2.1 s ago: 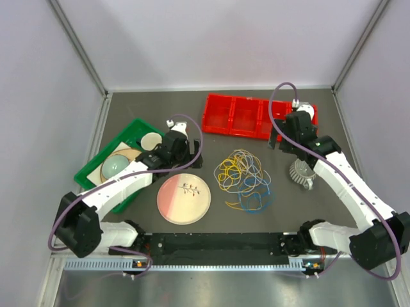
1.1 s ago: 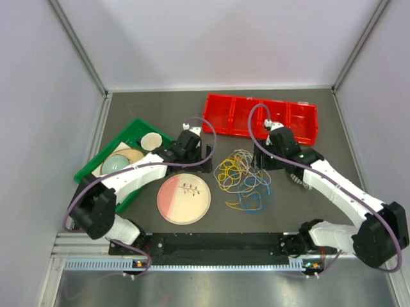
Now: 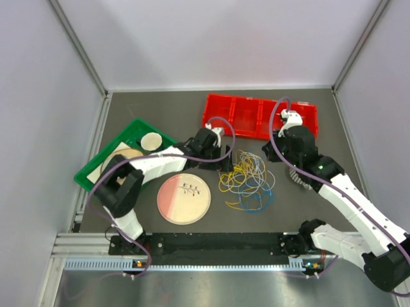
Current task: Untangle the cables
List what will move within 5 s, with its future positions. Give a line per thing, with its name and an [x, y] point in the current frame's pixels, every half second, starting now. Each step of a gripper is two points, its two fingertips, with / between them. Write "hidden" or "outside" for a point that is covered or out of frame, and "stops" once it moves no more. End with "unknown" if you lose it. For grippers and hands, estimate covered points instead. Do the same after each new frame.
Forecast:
thin blue cable: [258, 180] [259, 178] [281, 141] [303, 125] [299, 147] [291, 145] [297, 111] [304, 100] [310, 108] [305, 114] [301, 123]
long white cable: [252, 171] [253, 172] [254, 168] [244, 166] [239, 164] stops
short white cable: [242, 177] [242, 177] [244, 175] [237, 171] stops
yellow cable: [238, 176] [238, 177] [234, 174] [221, 162] stops
blue cable: [256, 196] [256, 196] [255, 196] [237, 182] stops
robot's left gripper: [214, 167]/[233, 170] [238, 165]/[238, 165] [220, 156]/[220, 156] [197, 151]/[197, 151] [196, 156]/[212, 156] [200, 152]/[217, 153] [204, 157]/[220, 157] stops
robot's right gripper: [263, 147]/[263, 147] [270, 148]/[270, 148] [306, 112]/[306, 112] [340, 107]/[340, 107] [297, 130]/[297, 130] [317, 96]/[317, 96] [319, 66]/[319, 66] [327, 61]/[327, 61] [336, 62]/[336, 62] [324, 71]/[324, 71] [314, 89]/[314, 89]

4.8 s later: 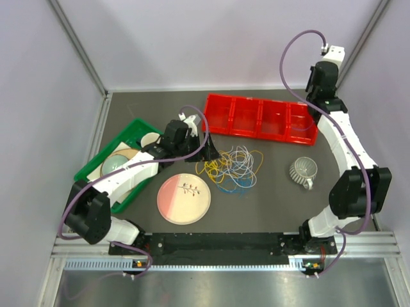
long white cable: [239, 165] [239, 165] [239, 165] [239, 165] [239, 164] [249, 147] [273, 124] [266, 131] [273, 138] [282, 145] [282, 152]
yellow cable: [222, 164] [222, 164] [222, 164] [222, 165] [222, 164] [223, 158] [227, 155] [226, 157] stops
blue cable: [235, 182] [235, 182] [235, 182] [235, 182] [234, 182] [241, 177] [256, 168] stops
robot's left gripper: [204, 157]/[220, 156] [203, 159]/[219, 158] [202, 159]/[218, 158] [203, 163]/[221, 163] [212, 166]/[212, 166] [211, 163]/[211, 163] [210, 170]/[210, 170] [199, 157]/[214, 157] [210, 155]/[225, 157] [235, 148]/[247, 150] [247, 144]/[258, 146]
robot's right gripper: [319, 80]/[319, 80] [302, 99]/[312, 101] [290, 96]/[301, 99] [250, 147]/[266, 150] [244, 157]/[245, 158] [257, 115]/[257, 115] [281, 86]/[281, 86] [268, 111]/[268, 111] [284, 99]/[284, 99] [297, 124]/[297, 124] [298, 127]/[298, 127]

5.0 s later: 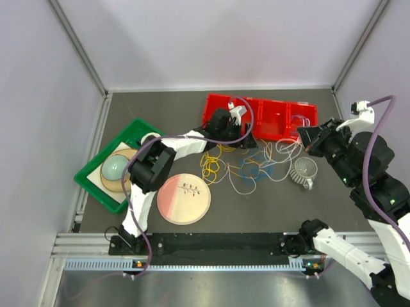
long white cable: [282, 152] [291, 135] [291, 126] [304, 110] [289, 96] [290, 90] [301, 75] [289, 74] [305, 98] [319, 120] [310, 109]
short white cable: [233, 177] [233, 177] [225, 184] [221, 187] [221, 187] [221, 187] [221, 187] [219, 185] [214, 178] [209, 173] [213, 176]
yellow cable: [225, 160] [225, 161] [224, 163] [224, 164] [224, 163] [224, 164] [224, 164] [223, 161] [220, 158] stops
blue cable: [256, 169] [256, 169] [241, 177] [233, 181] [233, 182] [234, 182] [234, 182] [231, 179] [226, 173] [221, 168] [224, 172]
robot's left gripper: [247, 144]/[258, 146] [248, 154]/[258, 156] [245, 167]/[245, 167] [226, 170]/[226, 170] [227, 172]/[227, 172] [228, 172]/[228, 172] [229, 173]/[229, 173] [229, 173]/[229, 173] [215, 163]/[215, 163] [203, 156]/[203, 156] [232, 158]/[241, 162]
robot's right gripper: [298, 127]/[298, 127] [305, 109]/[305, 109] [303, 105]/[303, 105] [324, 53]/[324, 53] [308, 26]/[308, 26] outside outside outside [388, 29]/[388, 29] [380, 29]/[380, 29] [349, 34]/[349, 34]

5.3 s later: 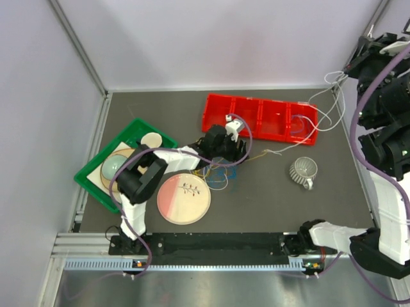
long white cable: [317, 113] [321, 107] [314, 104] [309, 100] [316, 97] [355, 106] [322, 98] [297, 94] [291, 97] [286, 101] [279, 111]
robot's left gripper: [238, 151]/[249, 157] [253, 154]/[262, 164] [255, 159]/[255, 159] [237, 178]/[237, 178] [226, 165]/[226, 165] [231, 159]/[231, 159] [240, 169]/[251, 169] [226, 144]/[239, 146] [220, 147]/[234, 148] [217, 146]/[231, 148] [215, 149]/[229, 151]
robot's right gripper: [364, 34]/[364, 34] [377, 33]/[377, 33] [375, 33]/[375, 33] [362, 2]/[362, 2] [381, 5]/[381, 5] outside [361, 9]/[361, 9] [324, 17]/[324, 17] [313, 25]/[313, 25] [304, 32]/[304, 32] [287, 60]/[287, 60]

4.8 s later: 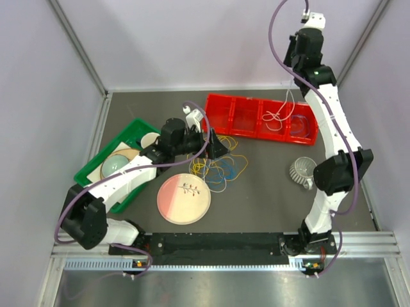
long white cable: [281, 110] [276, 114] [274, 115] [273, 115] [272, 116] [272, 116] [272, 120] stops
robot's right gripper: [291, 53]/[291, 53] [281, 74]/[281, 74] [277, 73]/[277, 73] [285, 60]/[285, 60] [275, 77]/[275, 77] [275, 77]/[275, 77] [273, 96]/[273, 96] [272, 106]/[272, 106] [267, 108]/[277, 109] [272, 88]/[282, 90] [273, 108]/[274, 108]

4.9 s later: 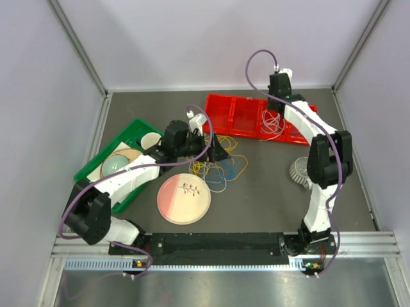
robot's right gripper: [272, 105]/[275, 105] [272, 117]/[272, 117] [272, 95]/[287, 96] [278, 109]/[278, 109] [273, 116]/[273, 116] [270, 108]/[278, 108] [274, 122]/[285, 126] [272, 131]/[279, 136] [271, 136]/[275, 138] [271, 134]/[273, 136] [272, 131]/[272, 131]

